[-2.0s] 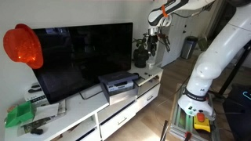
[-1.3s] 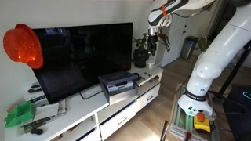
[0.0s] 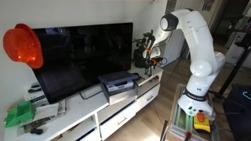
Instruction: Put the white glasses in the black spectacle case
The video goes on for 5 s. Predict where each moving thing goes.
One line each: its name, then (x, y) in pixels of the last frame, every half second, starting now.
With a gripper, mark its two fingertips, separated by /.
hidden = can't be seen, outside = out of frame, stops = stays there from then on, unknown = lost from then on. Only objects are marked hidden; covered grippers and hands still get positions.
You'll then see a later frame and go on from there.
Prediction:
white glasses: (148, 74) (148, 74) (148, 74) (148, 74) (148, 74) (147, 74) (147, 74) (145, 72) stops
gripper: (154, 69)/(148, 71) (154, 70)/(148, 72) (153, 72)/(147, 74) (152, 74)/(147, 75) (150, 75)/(147, 76) (148, 75)/(147, 75) (147, 75)/(146, 75) (146, 72)/(145, 72) (148, 69)/(148, 69) stops

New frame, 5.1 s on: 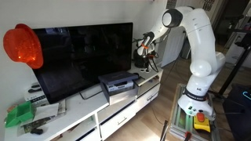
white glasses: (145, 71) (143, 72) (140, 74) stops
gripper: (148, 70)/(148, 70) (145, 71)/(145, 71) (140, 73)/(140, 73) (139, 73)/(139, 73) (138, 73)/(139, 73) (137, 72)/(138, 74) (136, 71)/(139, 75) (138, 70)/(141, 75) (136, 72)/(139, 76) stops

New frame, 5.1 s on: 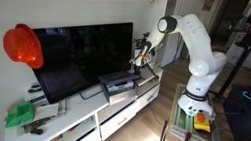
gripper: (136, 73)/(138, 77) (135, 72)/(138, 77) (136, 74)/(137, 77) (136, 76)/(137, 76) (136, 75)/(136, 76) (136, 72)/(137, 72) (137, 74)/(137, 75) (136, 74)/(138, 76) (135, 72)/(139, 77) (137, 73)/(141, 77) (139, 66)/(140, 72)

